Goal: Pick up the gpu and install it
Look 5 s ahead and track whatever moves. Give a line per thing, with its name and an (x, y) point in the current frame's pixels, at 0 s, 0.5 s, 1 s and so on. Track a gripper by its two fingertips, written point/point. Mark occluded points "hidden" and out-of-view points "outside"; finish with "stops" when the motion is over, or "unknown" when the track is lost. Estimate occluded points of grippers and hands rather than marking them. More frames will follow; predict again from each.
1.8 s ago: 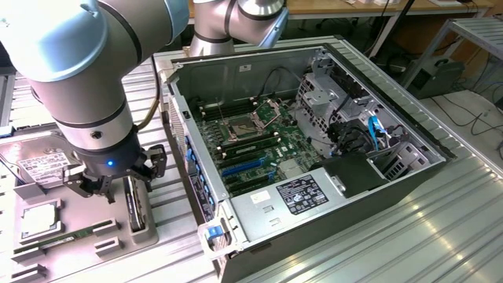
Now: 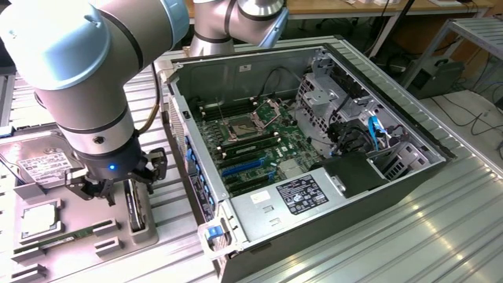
gripper: (150, 190)/(114, 201) (153, 189)/(109, 201) (152, 189)/(111, 201) (147, 192)/(117, 201) (145, 193)/(120, 200) (141, 194)/(124, 199) stops

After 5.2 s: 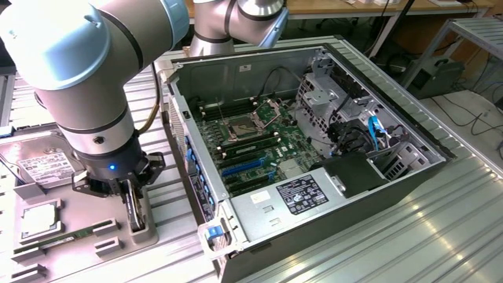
graphics card: (133, 203) (133, 202) (132, 201) (131, 199) (130, 197) (130, 196) (129, 194) (128, 192) (127, 191) (125, 189) (124, 187)
gripper: (138, 195)/(127, 199) (138, 195)/(127, 198) (137, 193)/(126, 197) (137, 192)/(126, 195) (136, 190)/(125, 193) (136, 188)/(124, 191) (135, 187)/(124, 190) (134, 185)/(123, 188) (134, 183)/(122, 186) (133, 182)/(121, 185) (132, 179)/(121, 183)

